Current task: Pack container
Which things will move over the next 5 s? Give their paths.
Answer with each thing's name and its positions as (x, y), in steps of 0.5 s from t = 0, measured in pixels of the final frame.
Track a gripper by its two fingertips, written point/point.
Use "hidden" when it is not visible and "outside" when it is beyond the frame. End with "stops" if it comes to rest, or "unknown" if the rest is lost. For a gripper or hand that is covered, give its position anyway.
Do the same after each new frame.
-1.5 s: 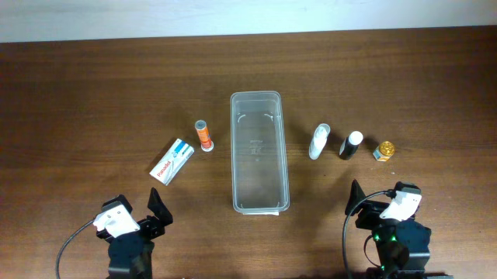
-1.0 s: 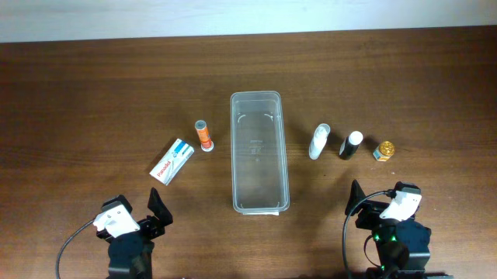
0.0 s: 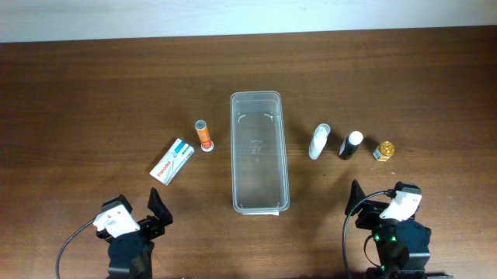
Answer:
white spray bottle: (319, 141) (319, 141) (319, 141) (319, 141) (319, 141) (319, 141) (319, 141) (319, 141) (319, 141) (318, 141) (322, 130)
robot's right gripper: (355, 182)/(392, 188) (365, 181)/(403, 190) (349, 175)/(385, 174) (356, 134)/(397, 138) (327, 103)/(364, 106) (307, 128)/(339, 129) (314, 128)/(339, 130) (315, 129)/(331, 130) (312, 132)/(328, 132) (316, 133)/(321, 133) (317, 115)/(320, 115)

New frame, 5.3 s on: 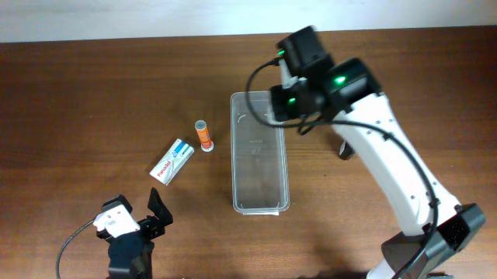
white spray bottle: hidden (251, 119) (245, 120) (241, 122) stops
dark bottle with white cap: (351, 146) (351, 146) (351, 146) (351, 146) (351, 146) (351, 146) (351, 146) (350, 146) (340, 138) (290, 123) (263, 125)
robot's right gripper: (279, 105)/(282, 104) (249, 117)/(252, 116) (244, 118)/(247, 117) (236, 117)/(251, 114) (257, 107)/(288, 101) (348, 107)/(373, 112) (349, 135)/(367, 139) (349, 139)/(358, 141) (344, 133)/(349, 134) (276, 119)/(281, 119) (261, 122)/(266, 122)

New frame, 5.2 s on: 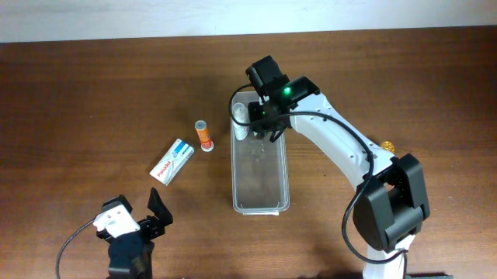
robot's right gripper: (260, 122)/(265, 122) (258, 119)/(263, 119) (257, 119)/(264, 119) (255, 117)/(262, 116) (255, 120)/(262, 119) (248, 118)/(267, 117) (270, 101)/(300, 100) (370, 108)/(403, 120) (367, 137)/(393, 150) (367, 142)/(389, 153) (373, 140)/(398, 151)

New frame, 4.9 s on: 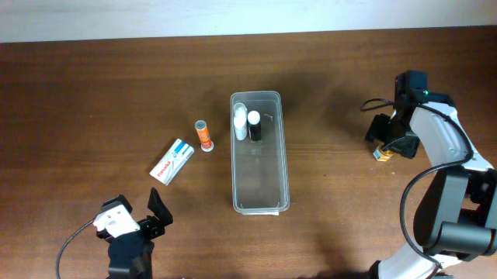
small jar with gold lid: (384, 151) (382, 151) (380, 152) (375, 150) hidden hidden hidden hidden (269, 143) hidden hidden
robot's right gripper: (372, 141)/(397, 152) (374, 146)/(391, 154) (377, 148)/(388, 152) (363, 134)/(375, 138) (308, 118)/(321, 117) (271, 131)/(283, 129) (263, 142)/(274, 139) (260, 137)/(272, 134) (257, 143)/(274, 138) (259, 139)/(280, 133) (211, 134)/(231, 124)

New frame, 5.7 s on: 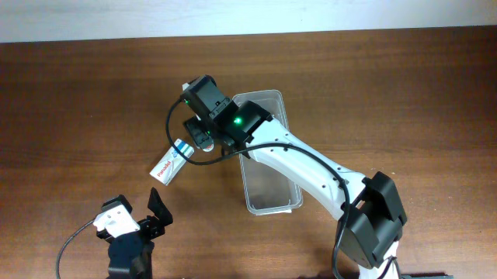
robot's left gripper: (118, 207)/(153, 190) (118, 207)/(153, 190) (118, 207)/(153, 190) (118, 207)/(153, 190) (118, 207)/(153, 190) (118, 207)/(153, 190) (118, 207)/(153, 190) (120, 193)/(155, 179) (117, 145)/(161, 135) (148, 95)/(188, 88) (192, 113)/(220, 115)
robot's right gripper: (191, 129)/(212, 116) (192, 130)/(215, 117) (195, 115)/(222, 101) (190, 124)/(210, 112) (189, 134)/(205, 124) (193, 133)/(207, 124) (195, 123)/(212, 113) (295, 69)/(334, 71) (357, 66)/(397, 79) stops

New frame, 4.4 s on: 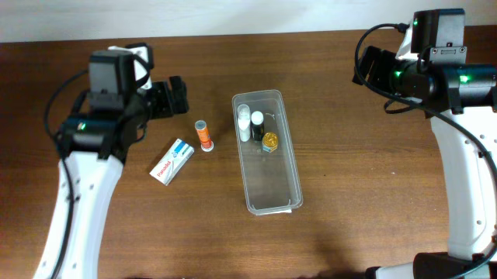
robot's left gripper: (141, 93)/(183, 87) (184, 110)/(218, 110) (189, 123)/(213, 125) (195, 132)/(209, 133) (195, 131)/(211, 132) (197, 126)/(208, 127) (196, 130)/(205, 131) (222, 108)/(232, 111) (267, 122)/(277, 127) (271, 90)/(280, 96) (269, 91)/(278, 96)

